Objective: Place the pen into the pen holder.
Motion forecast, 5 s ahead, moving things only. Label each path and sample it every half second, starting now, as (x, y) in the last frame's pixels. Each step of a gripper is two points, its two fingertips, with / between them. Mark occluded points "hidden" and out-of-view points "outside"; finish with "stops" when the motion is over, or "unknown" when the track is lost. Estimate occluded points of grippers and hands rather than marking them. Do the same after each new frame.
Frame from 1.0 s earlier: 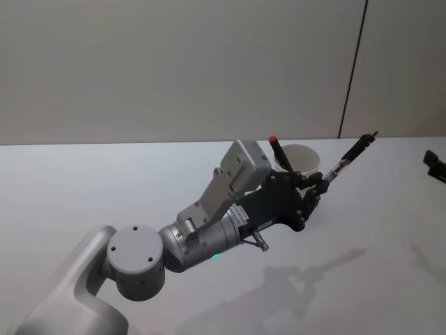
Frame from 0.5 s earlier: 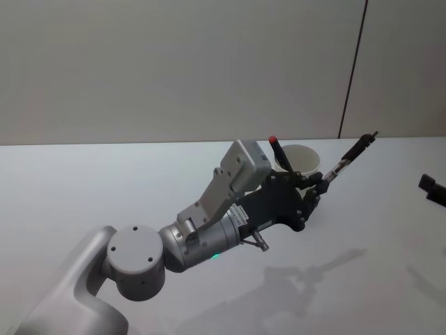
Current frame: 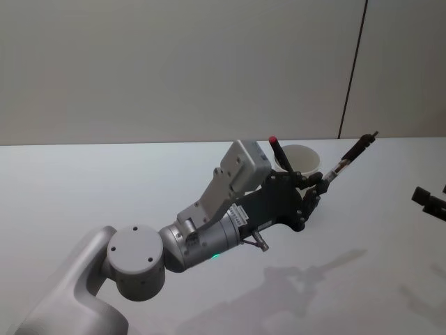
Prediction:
robot's right gripper: (415, 195)/outside (408, 198)/(436, 193) (397, 192)/(423, 189) (387, 179)/(414, 180) (372, 165)/(400, 170) (360, 160)/(387, 167) (353, 155)/(378, 168) (349, 151)/(372, 167) (347, 145)/(368, 163) (347, 143)/(367, 161) (352, 143)/(364, 154)

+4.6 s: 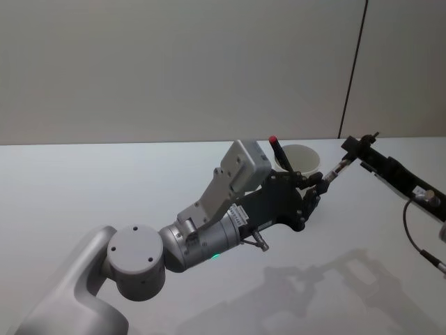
black pen with clear barrel: (339, 167) (340, 167) (340, 166) (343, 161) (350, 150) (361, 130) (356, 112) (340, 110) (325, 111) (315, 121) (306, 135)
robot's left gripper: (319, 182)/(323, 187) (319, 182)/(323, 187) (319, 181)/(323, 187) (316, 176)/(329, 192) (310, 167)/(337, 201) (307, 164)/(339, 204) stops
robot's right gripper: (347, 143)/(366, 160) (354, 142)/(364, 152) (365, 141)/(368, 144) (370, 135)/(372, 138) (375, 125)/(378, 128) (381, 107)/(385, 107) (371, 87)/(375, 86) (348, 85)/(353, 83) (329, 93)/(334, 90) (316, 103)/(321, 101) (307, 113)/(311, 111)

